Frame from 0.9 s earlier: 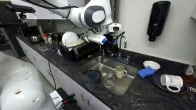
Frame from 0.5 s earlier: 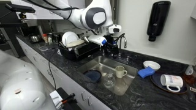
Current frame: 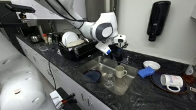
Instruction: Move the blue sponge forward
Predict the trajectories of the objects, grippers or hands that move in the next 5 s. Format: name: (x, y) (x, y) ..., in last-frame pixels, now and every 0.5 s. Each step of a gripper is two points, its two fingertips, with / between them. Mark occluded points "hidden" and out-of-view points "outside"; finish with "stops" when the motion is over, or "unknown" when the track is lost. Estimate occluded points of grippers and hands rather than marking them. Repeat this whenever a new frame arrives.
blue sponge: (146, 72) (146, 72) (146, 72) (146, 72) (146, 72) (146, 72) (146, 72) (147, 72) (147, 73) (149, 74) (152, 77)
gripper: (119, 64)/(112, 59) (127, 68)/(121, 62) (129, 68)/(123, 63) (133, 68)/(126, 63) (137, 71)/(132, 66) (139, 72)/(133, 67) (142, 74)/(137, 69) (142, 74)/(139, 72) (140, 73)/(140, 72) (142, 74)/(142, 74) (144, 76)/(144, 76)

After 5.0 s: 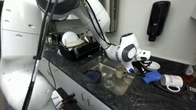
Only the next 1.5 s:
blue sponge: (152, 77) (146, 91) (144, 97) (144, 102)
gripper: (144, 76)/(144, 76) (137, 89)/(137, 89) (137, 100)/(134, 98) (142, 99)/(133, 92)

